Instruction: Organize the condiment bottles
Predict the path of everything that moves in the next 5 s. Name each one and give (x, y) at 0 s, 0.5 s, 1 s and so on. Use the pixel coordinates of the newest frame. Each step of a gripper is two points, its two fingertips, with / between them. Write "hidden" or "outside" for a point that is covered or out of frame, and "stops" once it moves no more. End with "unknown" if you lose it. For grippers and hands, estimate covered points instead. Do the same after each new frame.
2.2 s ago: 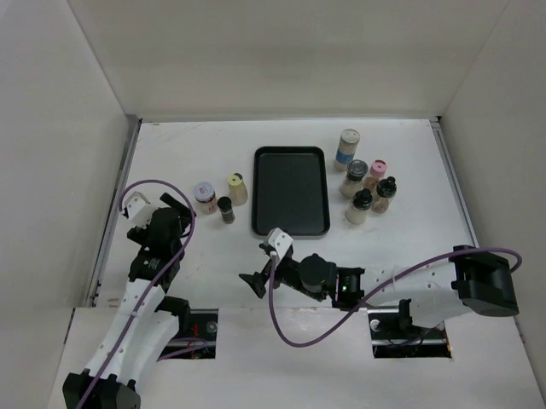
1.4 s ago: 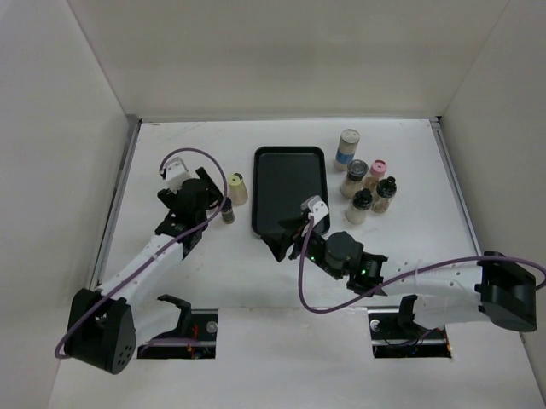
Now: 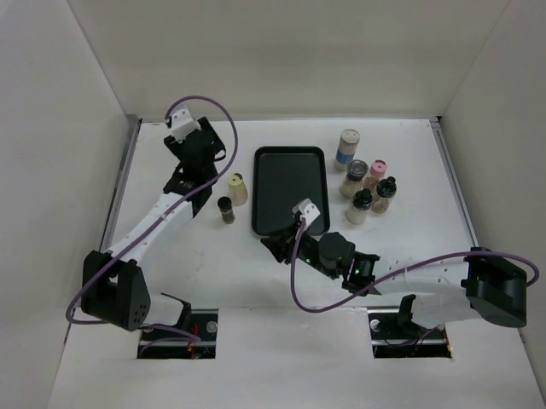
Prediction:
yellow-capped shaker: (237, 188) (237, 188) (237, 188) (237, 188) (237, 188) (237, 188) (237, 188) (255, 170) (265, 168) (269, 178) (276, 194)
robot's left gripper: (191, 142)/(208, 133) (261, 143)/(277, 140) (264, 151)/(279, 149) (261, 146)/(285, 142) (227, 152)/(250, 146) (220, 178)/(240, 174) (230, 181)/(241, 179) (241, 148)/(253, 146) (266, 159)/(277, 159) (260, 159)/(267, 159) (260, 167)/(268, 166)
robot's right gripper: (262, 237)/(269, 231) (270, 231)/(284, 221) (276, 224)/(292, 213) (275, 226)/(292, 215) (277, 226)/(287, 218) (273, 230)/(288, 218) (271, 232)/(287, 220) (271, 232)/(287, 220) (272, 229)/(289, 218) (274, 227)/(290, 216) (280, 221)/(289, 216)

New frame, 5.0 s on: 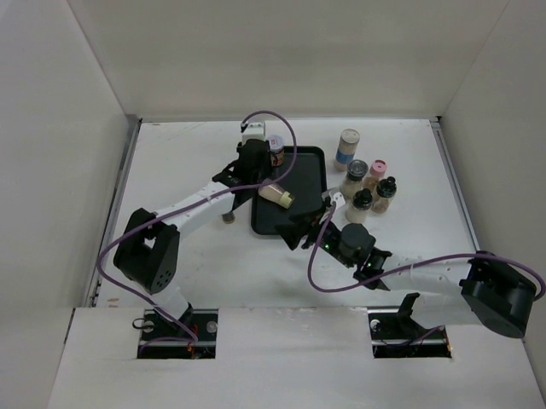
yellow-capped shaker: (276, 194) (276, 194) hidden hidden hidden hidden hidden hidden (277, 173) (273, 169) (270, 166)
robot's left gripper: (259, 163)/(266, 162) (277, 193)/(293, 194) (286, 206)/(306, 203) (283, 206)/(301, 195) (281, 205)/(297, 192) (280, 204)/(293, 193) (279, 206)/(288, 197) (275, 192)/(282, 184) (261, 180)/(269, 172) (263, 166)/(274, 161) (263, 162)/(274, 159)
robot's right gripper: (276, 224)/(290, 215) (316, 200)/(320, 199) (329, 196)/(335, 196) (336, 206)/(350, 203) (329, 216)/(345, 210) (326, 217)/(343, 211) (325, 217)/(342, 211) (325, 217)/(337, 213) (319, 220)/(335, 215) stops

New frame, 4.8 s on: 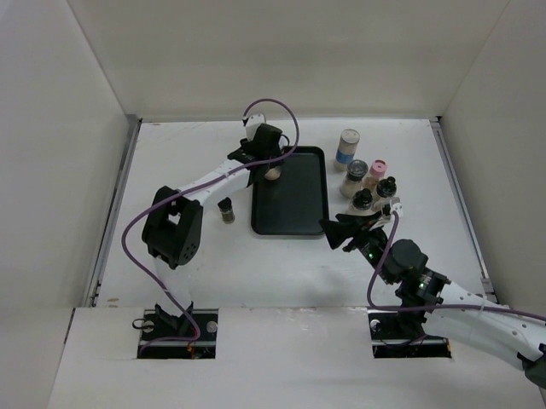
small dark spice bottle: (226, 210) (226, 210) (226, 210) hidden hidden hidden hidden (268, 186) (267, 181) hidden (267, 180)
robot's left gripper: (263, 161)/(274, 158) (263, 162)/(274, 160) (258, 162)/(280, 158) (220, 178)/(242, 173) (216, 205)/(239, 200) (222, 200)/(232, 198) (235, 179)/(246, 177) (264, 175)/(274, 175) (263, 173)/(273, 172) (257, 176)/(276, 175) (244, 170)/(270, 168)
robot's right gripper: (321, 219)/(337, 214) (320, 219)/(337, 214) (319, 219)/(337, 214) (318, 221)/(333, 216) (311, 225)/(330, 219) (307, 228)/(326, 221) (307, 228)/(325, 220) (307, 227)/(326, 220) (306, 228)/(325, 220) (306, 228)/(325, 220) (315, 222)/(320, 220)

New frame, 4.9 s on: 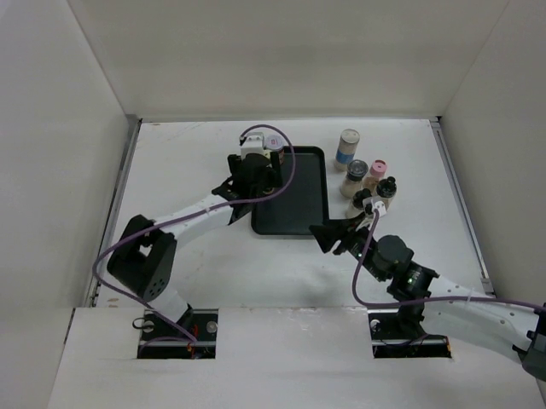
tall bottle with blue label: (346, 149) (346, 149) (346, 149) (346, 149) (338, 152) (296, 170) (274, 194) (267, 201) stops
grinder jar with grey lid: (354, 178) (354, 178) (354, 178) (354, 178) (354, 178) (354, 178) (354, 178) (354, 178) (354, 178) (354, 178) (323, 153)
robot's left gripper: (250, 173)/(275, 171) (215, 196)/(238, 188) (206, 211)/(226, 200) (209, 213)/(229, 202) (210, 213)/(229, 202) (201, 214)/(218, 201) (203, 216)/(220, 203) stops
robot's right gripper: (311, 225)/(323, 220) (325, 189)/(334, 189) (340, 143)/(369, 150) (338, 135)/(366, 139) (339, 131)/(358, 133) (285, 170)/(304, 165) (258, 193)/(276, 185) (290, 158)/(319, 153) (345, 160)/(373, 164) (348, 163)/(368, 167) (321, 132)/(342, 135)

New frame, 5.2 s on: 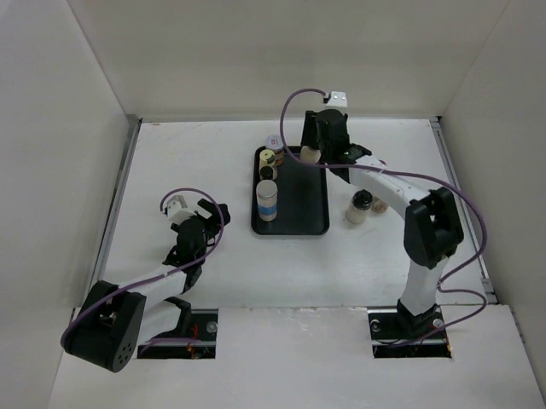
grinder jar with grey lid: (312, 145) (302, 154) stops
black-capped bottle of white powder: (359, 206) (359, 206) (359, 206) (359, 206) (347, 199) (309, 177) (299, 177) (293, 176) stops
black-capped bottle of brown spice: (384, 195) (384, 195) hidden hidden (384, 195) (384, 195) (384, 195) (384, 195) (384, 195) (371, 189) (317, 200)
robot's right gripper: (308, 130)/(329, 131) (293, 139)/(316, 139) (330, 144)/(359, 148) (350, 190)/(380, 197) (352, 195)/(373, 199) (304, 169)/(324, 171) (284, 167)/(308, 168) (349, 167)/(375, 176) (375, 176)/(402, 188) (380, 178)/(398, 187) (306, 177)/(326, 178)

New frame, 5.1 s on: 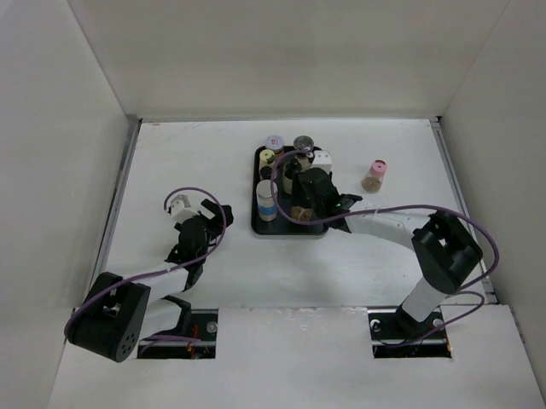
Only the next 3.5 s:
black-capped bottle of brown spice: (301, 204) (289, 209) stops
pink-capped shaker: (375, 176) (375, 176) hidden hidden (343, 178) (315, 190) stops
robot's left gripper: (210, 220)/(227, 207) (211, 220)/(228, 207) (211, 220)/(228, 207) (211, 220)/(228, 207) (210, 220)/(227, 206) (208, 216)/(228, 201) (204, 214)/(224, 198) (212, 209)/(235, 195)
robot's right gripper: (294, 191)/(314, 190) (280, 190)/(305, 188) (345, 164)/(367, 171) (372, 163)/(386, 168) (327, 159)/(343, 161) (303, 179)/(330, 180) (360, 188)/(384, 202) (365, 193)/(385, 210)

